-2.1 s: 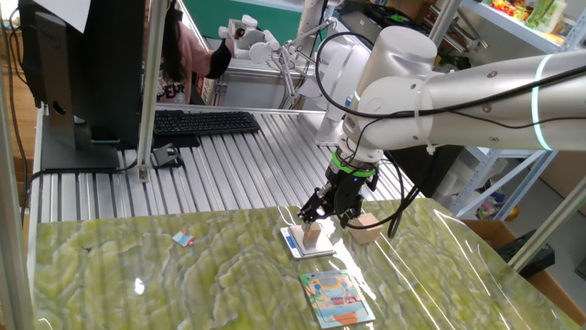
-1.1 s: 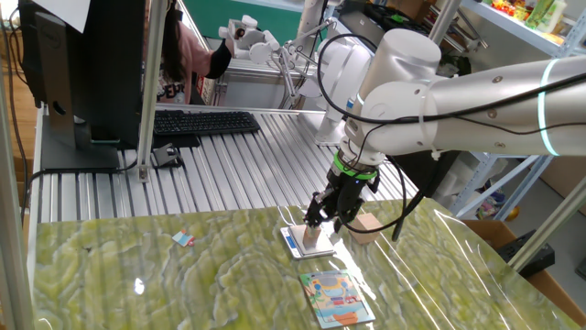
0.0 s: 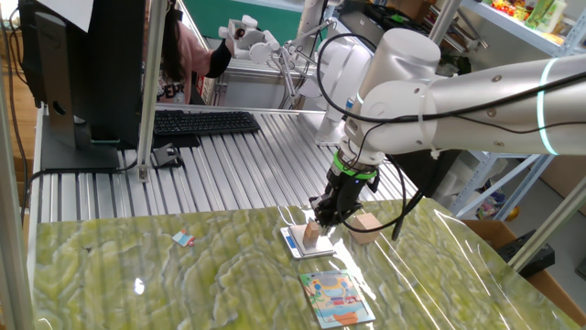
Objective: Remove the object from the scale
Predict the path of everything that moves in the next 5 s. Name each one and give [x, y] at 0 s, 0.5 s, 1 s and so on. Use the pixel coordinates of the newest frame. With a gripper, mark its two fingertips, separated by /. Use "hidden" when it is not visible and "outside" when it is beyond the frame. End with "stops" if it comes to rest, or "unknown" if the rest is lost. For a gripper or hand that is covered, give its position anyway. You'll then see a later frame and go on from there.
gripper: [321, 235]/[321, 235] [321, 234]/[321, 234] [317, 229]/[323, 228] [317, 227]/[325, 226] [317, 227]/[325, 227] [317, 226]/[324, 225] [319, 215]/[326, 215] [320, 198]/[327, 197] [315, 197]/[325, 196] [317, 202]/[334, 200] [310, 209]/[329, 206]

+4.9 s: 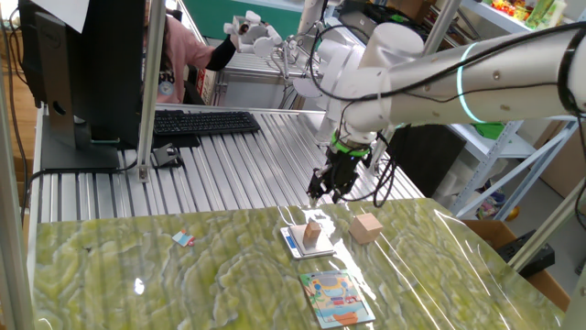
small wooden block: [311, 234] [311, 234] [311, 234] [311, 234] [311, 234] [311, 234] [311, 234] [313, 235] [314, 236] [316, 231] [315, 223]
gripper: [313, 206]/[332, 203] [308, 210]/[328, 206] [311, 216]/[336, 211] [312, 221]/[336, 217] [310, 224]/[334, 220] [310, 226]/[330, 222] [308, 228]/[325, 225] [309, 226]/[326, 223] [312, 228]/[324, 226] [313, 226]/[321, 225] [312, 222]/[320, 220]

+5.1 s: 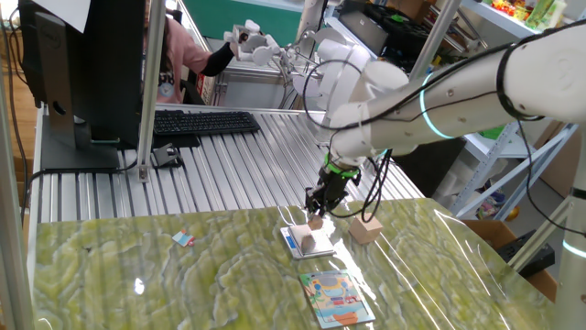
small wooden block: [315, 221] [313, 217] [309, 228] [303, 247] [294, 262] [283, 269] [275, 276] [273, 281] [271, 285] stops
gripper: [311, 219]/[319, 217] [306, 209]/[315, 208] [302, 228]/[312, 227] [294, 251]/[305, 250] [283, 260]/[293, 260] [272, 267]/[282, 267] [268, 273]/[278, 274] [265, 278]/[276, 278] [264, 280]/[274, 281] [257, 279]/[280, 280] [257, 271]/[288, 273]

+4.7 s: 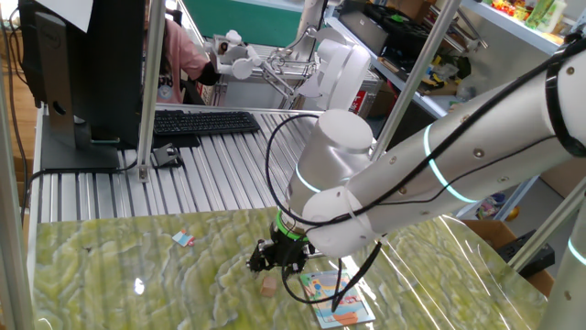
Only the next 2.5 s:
gripper: [256, 279]/[281, 280] [258, 270]/[289, 272] [276, 256]/[297, 257] [305, 247]/[308, 247] [325, 243]/[325, 243] [340, 243]/[340, 243]

